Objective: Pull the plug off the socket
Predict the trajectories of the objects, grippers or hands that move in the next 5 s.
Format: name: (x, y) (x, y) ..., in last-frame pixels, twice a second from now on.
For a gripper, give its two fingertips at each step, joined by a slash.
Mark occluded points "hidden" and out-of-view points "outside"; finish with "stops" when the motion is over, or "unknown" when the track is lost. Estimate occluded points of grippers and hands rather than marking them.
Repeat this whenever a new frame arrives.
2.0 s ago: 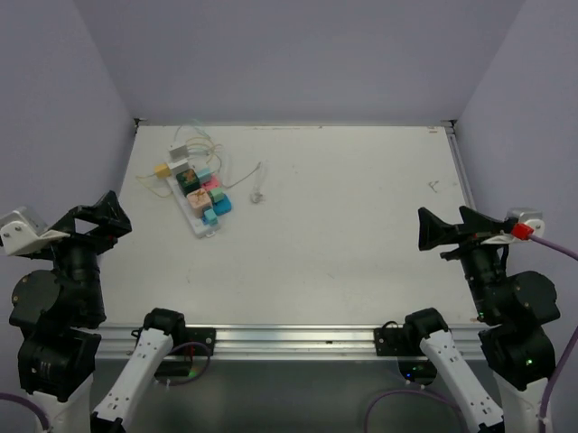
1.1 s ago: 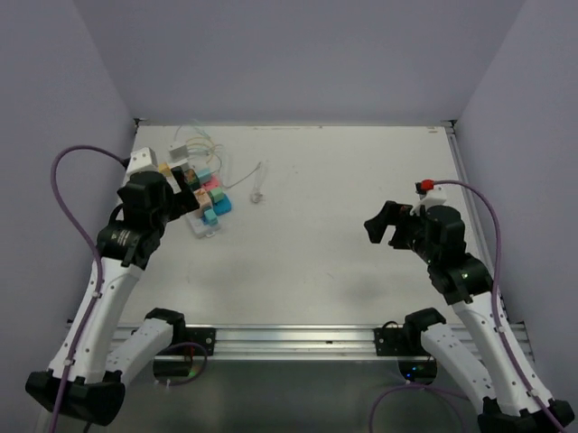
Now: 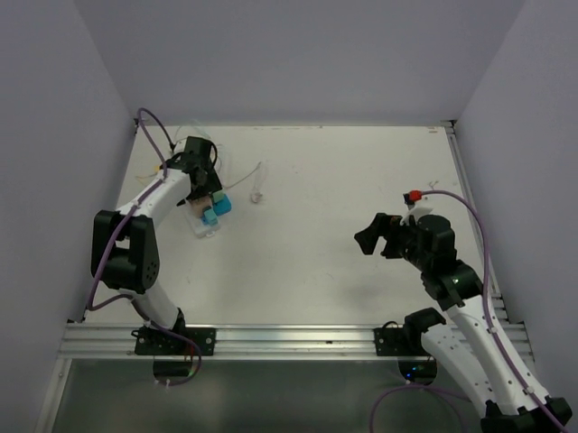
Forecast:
white power strip: (191, 200) (191, 200) (223, 221) (251, 237) (272, 248) (272, 248) (272, 248) (272, 248) (272, 248) (274, 247) (279, 243)
yellow plug with cable: (162, 170) (162, 170) hidden hidden hidden (253, 209) (253, 209) (253, 209) (253, 209) (251, 211) (247, 222)
peach cube socket: (200, 201) (200, 201) (231, 226) (259, 246) (280, 259) (280, 259) (280, 259) (280, 259) (280, 259) (284, 256) (304, 247)
teal plug: (210, 216) (210, 216) (239, 243) (265, 264) (285, 280) (285, 280) (285, 280) (285, 280) (286, 279) (292, 275) (320, 258)
light green plug: (217, 195) (217, 195) (250, 220) (279, 240) (299, 255) (299, 255) (299, 255) (299, 255) (299, 255) (303, 251) (317, 234)
blue square adapter: (221, 205) (221, 205) (253, 229) (281, 250) (301, 265) (301, 265) (301, 265) (301, 265) (301, 265) (305, 260) (320, 241)
pink square adapter: hidden (210, 183) (246, 205) (275, 225) (295, 239) (295, 239) (295, 239) (295, 239) (295, 239) (297, 236) (299, 225)
pale blue plug with cable: hidden hidden hidden hidden (293, 227) (293, 227) (293, 227) (293, 227) (293, 227) (293, 225) (293, 215)
white power cord: (246, 179) (246, 179) (265, 179) (289, 187) (310, 198) (310, 198) (310, 198) (310, 198) (310, 198) (306, 197) (290, 190)
robot's left gripper: (185, 200)/(211, 191) (189, 200)/(206, 194) (216, 218)/(234, 214) (257, 244)/(284, 242) (253, 215)/(285, 213) (251, 188)/(280, 201) (269, 181)/(289, 199) (263, 179)/(285, 194) (267, 179)/(286, 196) (270, 187)/(279, 195) (258, 193)/(268, 197)
robot's right gripper: (356, 235)/(384, 234) (356, 237)/(383, 236) (356, 237)/(383, 236) (356, 238)/(384, 236) (346, 245)/(372, 240) (335, 245)/(359, 240) (326, 238)/(350, 232) (306, 232)/(330, 222) (298, 221)/(325, 215) (301, 227)/(328, 220) (297, 233)/(323, 222)

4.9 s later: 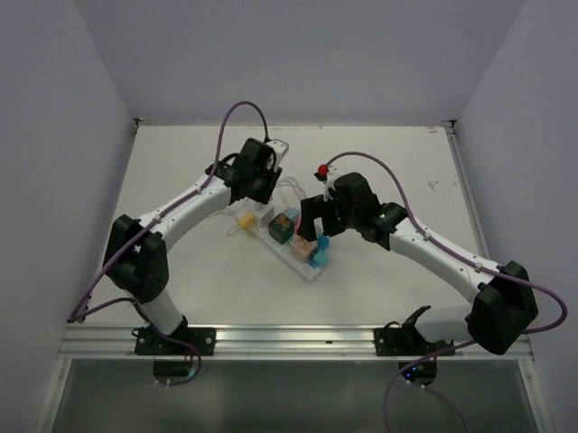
small white charger: hidden hidden hidden hidden hidden hidden hidden (169, 175) (186, 172) (189, 173) hidden
yellow plug with cable: (247, 221) (247, 228) (247, 230) (247, 233) stops
teal plug: (320, 259) (325, 254) (327, 252) stops
white power cord: (291, 190) (287, 191) hidden hidden hidden (274, 194) stops
robot's left gripper: (259, 191)/(269, 196) (250, 196)/(267, 203) (254, 197)/(263, 201) (251, 201)/(261, 204) (252, 201)/(261, 204) (248, 202)/(257, 205) (239, 173)/(249, 174) (165, 169)/(173, 164) (181, 170)/(186, 165) (174, 177)/(191, 161) (187, 183)/(213, 174)
robot's right gripper: (299, 232)/(324, 221) (286, 237)/(307, 222) (271, 220)/(287, 207) (264, 216)/(274, 210) (262, 215)/(269, 210) (259, 216)/(265, 212) (259, 215)/(266, 211) (264, 218)/(282, 207) (294, 236)/(314, 223) (299, 242)/(318, 228) (280, 229)/(298, 212)

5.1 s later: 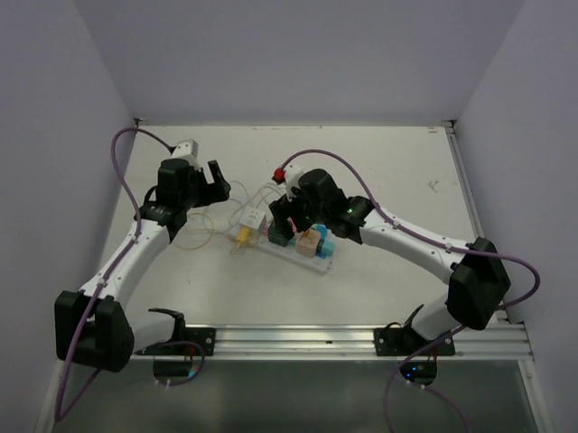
white power strip: (280, 246) (280, 246) (280, 246) (280, 246) (280, 246) (280, 245) (286, 244) (293, 244) (297, 244) (295, 247) (294, 249)
dark green cube socket: (280, 232) (280, 232) (280, 232) (280, 232) (280, 232) (281, 231) (285, 230) (293, 230) (296, 230) (295, 233) (293, 235)
peach cube socket: (308, 242) (308, 242) (308, 242) (308, 242) (308, 242) (308, 242) (313, 241) (320, 241) (323, 241) (322, 244) (320, 247)
teal plug: (327, 248) (327, 248) (327, 248) (327, 248) (327, 249) (327, 250) (332, 249) (338, 249) (342, 248) (341, 251) (338, 255)
blue square adapter: (318, 234) (318, 234) (318, 234) (318, 234) (318, 234) (319, 234) (324, 234) (331, 234) (334, 233) (333, 236) (331, 239)
pink square adapter: (293, 224) (293, 224) (293, 224) (293, 224) (292, 224) (293, 224) (298, 223) (305, 223) (308, 222) (307, 224) (305, 228)
robot's left gripper: (201, 191)/(228, 186) (226, 223)/(250, 227) (225, 234)/(246, 238) (229, 239)/(246, 241) (231, 241)/(247, 242) (232, 234)/(250, 236) (241, 230)/(256, 233) (251, 231)/(265, 235) (256, 232)/(264, 235) (255, 236)/(263, 239) (253, 241)/(261, 244)
robot's right gripper: (276, 226)/(294, 210) (271, 223)/(288, 207) (262, 227)/(278, 212) (254, 229)/(269, 212) (252, 228)/(265, 210) (254, 225)/(264, 211) (261, 225)/(271, 211) (267, 225)/(277, 210) (271, 224)/(281, 210) (270, 227)/(280, 213) (268, 230)/(279, 216)

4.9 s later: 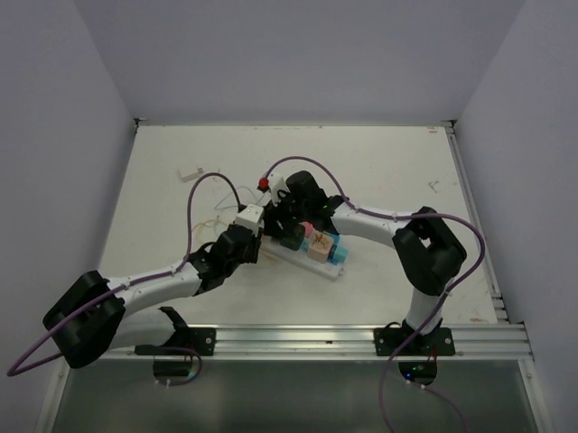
white power strip: (294, 250) (299, 240) (306, 234) (307, 237) (309, 240) (310, 244) (310, 244) (310, 244) (310, 244) (287, 222) (284, 218)
yellow plug with cable: hidden (253, 250) (247, 245) hidden (187, 198) hidden hidden (198, 193) stops
dark green cube socket: (293, 236) (299, 226) (307, 220) (308, 223) (309, 226) (310, 229) (310, 229) (310, 229) hidden hidden hidden
peach cube socket: (321, 247) (322, 242) (328, 237) (330, 240) (331, 244) (332, 247) (332, 247) (332, 247) (332, 246) (305, 228) (296, 226)
teal plug: (339, 254) (338, 253) (343, 250) (345, 253) (348, 257) (349, 260) (349, 260) (348, 260) (346, 260) (316, 244) (305, 244)
light green plug: hidden hidden hidden hidden (341, 230) (343, 232) (343, 232) (343, 232) (342, 231) (321, 219) (313, 218)
blue square adapter: (331, 239) (337, 237) (343, 234) (344, 236) (346, 239) (347, 242) (347, 242) (347, 242) hidden (325, 230) (316, 229)
pink square adapter: (304, 228) (309, 226) hidden (323, 221) (324, 223) (325, 226) (325, 226) (325, 225) (325, 225) (309, 208) (305, 207)
pale blue plug with cable: hidden hidden hidden hidden hidden (320, 215) (320, 215) (320, 215) (320, 215) (305, 197) (303, 196)
robot's left gripper: (253, 240)/(261, 243) (255, 256)/(263, 260) (217, 219)/(226, 218) (166, 192)/(174, 189) (178, 197)/(188, 192) (172, 191)/(199, 180) (214, 186)/(245, 184) (285, 211)/(314, 225) (288, 222)/(315, 235) (261, 206)/(289, 213) (264, 205)/(294, 209)
robot's right gripper: (268, 230)/(279, 216) (282, 207)/(296, 196) (283, 207)/(298, 196) (285, 211)/(299, 200) (285, 216)/(299, 205) (284, 224)/(305, 208) (303, 221)/(328, 206) (339, 247)/(362, 241) (343, 262)/(362, 259) (323, 256)/(336, 252) (313, 250)/(327, 245)

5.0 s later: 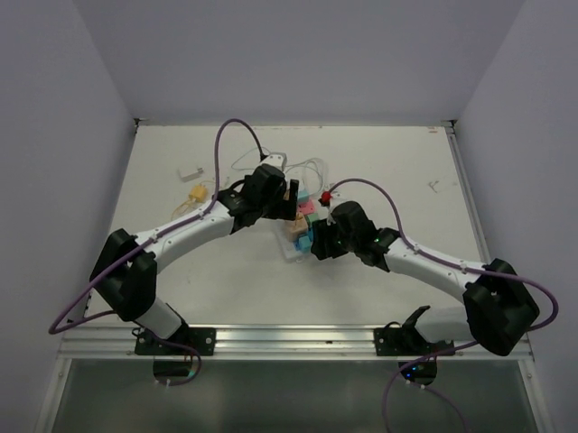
white power strip: (284, 217) (284, 217) (285, 218) (291, 220) (293, 223) (299, 224) (294, 215) (285, 215) (278, 217) stops
dark green cube socket: hidden hidden hidden (294, 200) (297, 204) (302, 204) (296, 195) (287, 195) (281, 200) stops
peach cube socket: (295, 226) (295, 226) (297, 226) (303, 227) (307, 231) (309, 232) (306, 221) (290, 224) (277, 228) stops
teal plug: (304, 244) (304, 244) (305, 244) (311, 245) (316, 249) (318, 252) (328, 270) hidden (355, 222) (356, 222) hidden
light green plug: (312, 218) hidden hidden (319, 218) hidden hidden (323, 214) (310, 220) (298, 230) stops
blue square adapter: (315, 229) hidden hidden hidden hidden hidden (326, 225) (311, 232) (297, 240) stops
pink square adapter: (305, 207) (305, 207) (306, 207) (311, 208) (316, 211) (320, 212) (315, 202) (307, 206) (301, 215) stops
pale blue plug with cable: (303, 196) (303, 196) (303, 196) (308, 197) (312, 200) (318, 201) (310, 192) (305, 196) (299, 204) stops
white power cord: (311, 174) (311, 174) (311, 174) (313, 174) (317, 175) (321, 175) stops
robot's left gripper: (265, 205)/(294, 209) (270, 218)/(297, 220) (276, 220)/(300, 218) (290, 223)/(306, 220) (295, 226)/(310, 220) (301, 225)/(315, 219) (295, 214)/(309, 208) (277, 215)/(294, 210) (256, 222)/(282, 218) (246, 228)/(274, 225) (258, 229)/(284, 228)
robot's right gripper: (312, 249)/(326, 244) (297, 248)/(311, 243) (301, 245)/(308, 242) (308, 248)/(316, 246) (314, 252)/(322, 250) (318, 256)/(325, 253) (327, 279)/(334, 276) (355, 249)/(362, 249) (350, 220)/(359, 225) (334, 218)/(353, 223) (302, 229)/(319, 225)

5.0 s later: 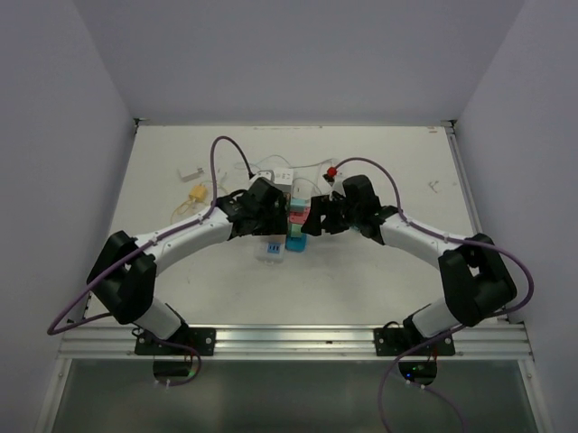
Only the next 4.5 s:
white power strip: (276, 218) (274, 218) (274, 218) (274, 218) (277, 218) (277, 212) (272, 208) (267, 208) stops
dark green cube socket: (280, 202) (278, 202) (278, 202) (278, 202) hidden hidden hidden hidden (270, 194) hidden
peach cube socket: (275, 228) hidden hidden hidden hidden hidden hidden hidden hidden (260, 217)
light green plug: (296, 231) (292, 231) (292, 231) (292, 231) (296, 231) (310, 237) (317, 235) (336, 227) (349, 238) (349, 238)
blue square adapter: (295, 241) (292, 242) (292, 243) (292, 243) (295, 242) (295, 235) (290, 230) (284, 231) stops
pale blue plug with cable: (297, 205) (296, 206) (295, 206) (296, 206) (299, 205) (299, 200) (295, 196) (290, 197) stops
robot's left gripper: (257, 229)/(284, 228) (261, 233)/(281, 233) (261, 233)/(281, 233) (262, 232)/(281, 232) (262, 232)/(282, 232) (264, 227)/(284, 227) (259, 222)/(279, 222) (250, 225)/(273, 226) (236, 236)/(266, 240) (241, 206)/(272, 209)
robot's right gripper: (303, 229)/(320, 225) (295, 229)/(310, 228) (289, 228)/(300, 232) (286, 228)/(293, 234) (291, 228)/(295, 234) (308, 233)/(311, 239) (317, 231)/(321, 237) (339, 228)/(348, 232) (338, 229)/(360, 234) (311, 227)/(333, 224)

